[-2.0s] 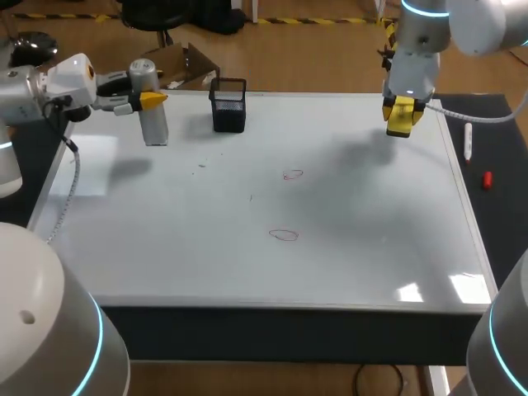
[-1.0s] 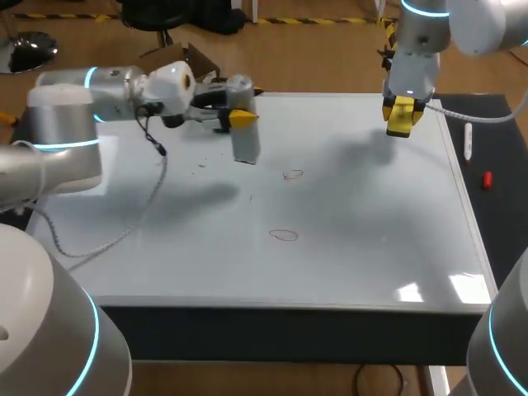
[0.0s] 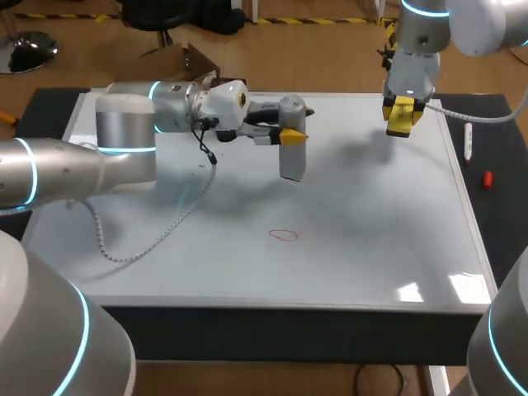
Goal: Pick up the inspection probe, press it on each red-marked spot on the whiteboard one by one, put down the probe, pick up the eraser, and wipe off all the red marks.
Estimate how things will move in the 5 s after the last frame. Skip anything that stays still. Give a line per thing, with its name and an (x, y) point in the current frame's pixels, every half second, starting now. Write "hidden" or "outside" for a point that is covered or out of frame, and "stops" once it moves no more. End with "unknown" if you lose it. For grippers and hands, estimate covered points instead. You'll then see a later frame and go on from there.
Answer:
silver cylindrical probe: (293, 139) (294, 141) (294, 144) (292, 142) (285, 133) (277, 124) (254, 117) (205, 113) (156, 110) (145, 110) (144, 111)
robot's left gripper: (304, 121) (307, 126) (307, 130) (306, 131) (305, 129) (300, 111) (262, 94) (199, 87) (156, 89) (151, 91) (151, 91)

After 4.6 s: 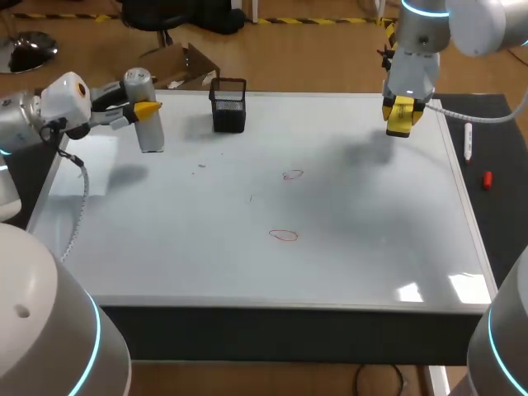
yellow whiteboard eraser: (401, 116) (392, 116) (352, 125) (310, 145) (289, 159) (286, 168) (287, 175) (294, 176) (305, 175) (312, 173) (322, 154)
robot's right gripper: (401, 119) (391, 118) (350, 125) (303, 147) (286, 156) (283, 171) (288, 175) (292, 176) (307, 175) (316, 174) (320, 151)

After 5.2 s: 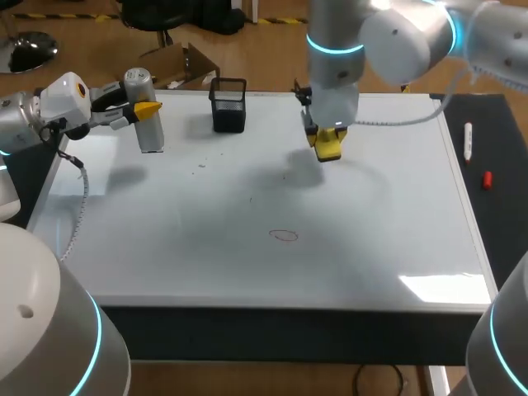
silver cylindrical probe: (144, 111) (144, 111) (144, 111) (146, 112) (148, 114) (151, 116) (176, 129) (216, 148) (255, 166) (277, 184) (284, 198)
yellow whiteboard eraser: (327, 141) (350, 127) (379, 125) (391, 124) (393, 124) stops
robot's left gripper: (151, 91) (151, 91) (151, 91) (151, 91) (151, 91) (152, 91) (185, 111) (244, 126) (273, 145) (292, 169) (295, 182)
robot's right gripper: (326, 141) (349, 127) (384, 125) (395, 124) stops

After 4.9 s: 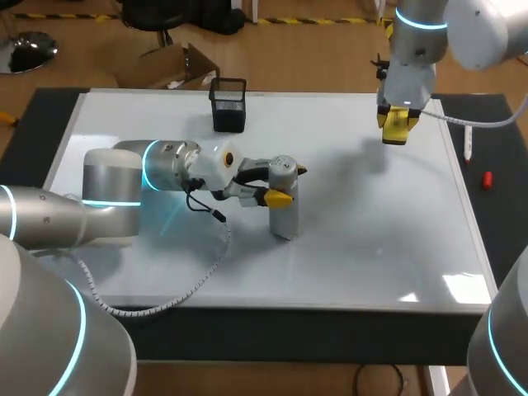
silver cylindrical probe: (284, 198) (285, 200) (285, 200) (284, 196) (283, 189) (276, 167) (248, 133) (210, 118) (190, 113) (170, 108) (162, 106)
robot's left gripper: (294, 181) (295, 186) (295, 188) (296, 187) (295, 178) (290, 152) (256, 115) (213, 100) (181, 95) (171, 89) (165, 87)

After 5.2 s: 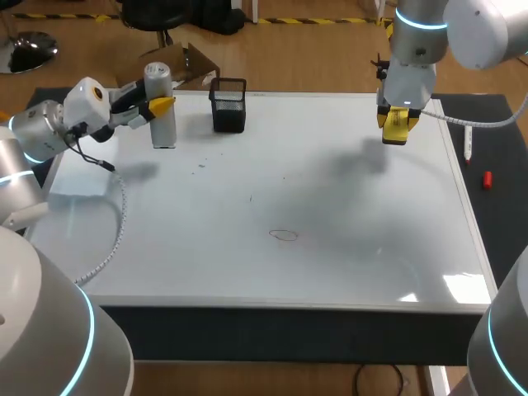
yellow whiteboard eraser: (396, 125) (360, 129) (315, 173) (280, 209) (271, 224) (272, 231) (276, 231) (284, 230) (301, 228) (310, 225) (287, 215)
robot's right gripper: (396, 125) (358, 129) (314, 172) (280, 207) (271, 222) (269, 230) (276, 231) (283, 231) (305, 229) (312, 225) (289, 213)

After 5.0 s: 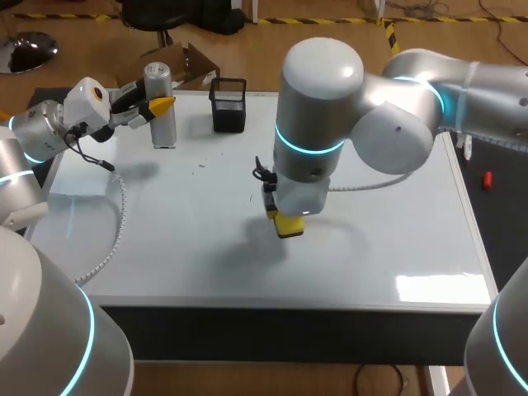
yellow whiteboard eraser: (287, 215) (278, 222) (268, 230) (283, 232) (300, 229) (312, 219) (325, 209) (333, 177) (342, 143) (330, 120) (314, 111)
robot's right gripper: (289, 213) (268, 223) (266, 232) (282, 232) (300, 233) (313, 223) (325, 209) (343, 178) (350, 142) (330, 117) (306, 112)

